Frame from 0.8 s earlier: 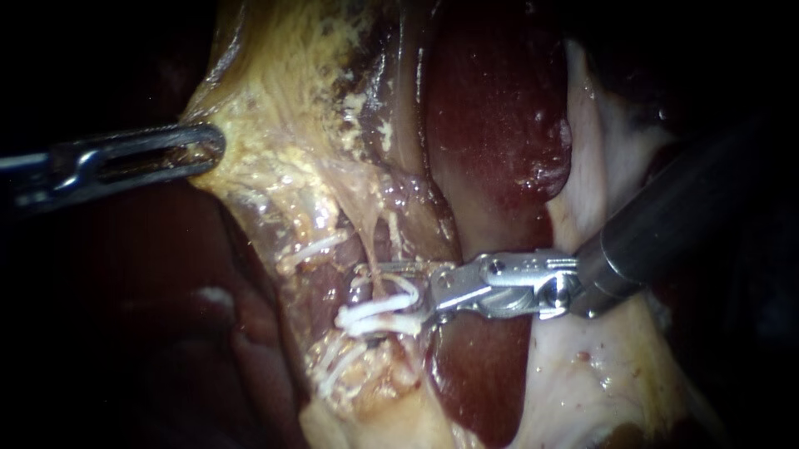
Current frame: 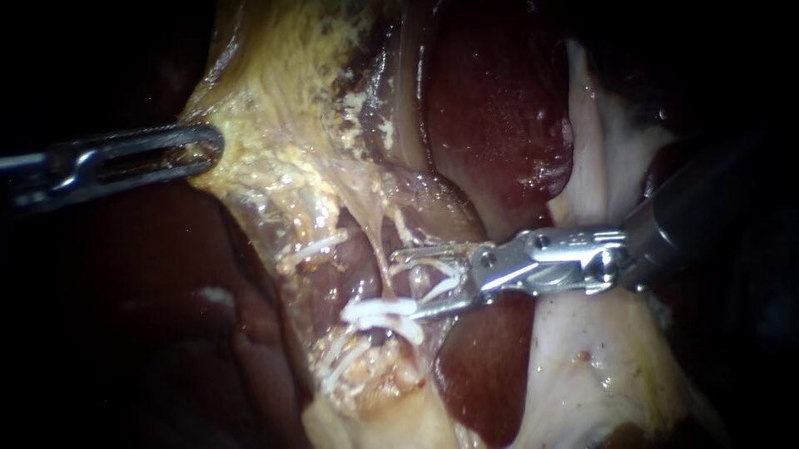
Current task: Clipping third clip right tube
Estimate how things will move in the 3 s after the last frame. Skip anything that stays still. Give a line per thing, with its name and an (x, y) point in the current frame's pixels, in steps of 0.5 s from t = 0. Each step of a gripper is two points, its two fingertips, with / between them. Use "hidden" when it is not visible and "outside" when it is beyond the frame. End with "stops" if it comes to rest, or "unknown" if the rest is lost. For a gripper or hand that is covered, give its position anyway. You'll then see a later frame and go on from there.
white surgical clip: (428, 281) (473, 261) (438, 259) (408, 266) (388, 280) (370, 282) (369, 281)
left gripper: (223, 140)/(218, 152) (223, 140)/(218, 152) (223, 140)/(218, 152) (216, 135)/(211, 148) (208, 130)/(204, 143) stops
right gripper: (392, 254)/(404, 317) (432, 232)/(439, 299) (398, 229)/(401, 294) (374, 236)/(370, 298) (353, 252)/(353, 313) (329, 257)/(333, 310) (328, 259)/(332, 303)

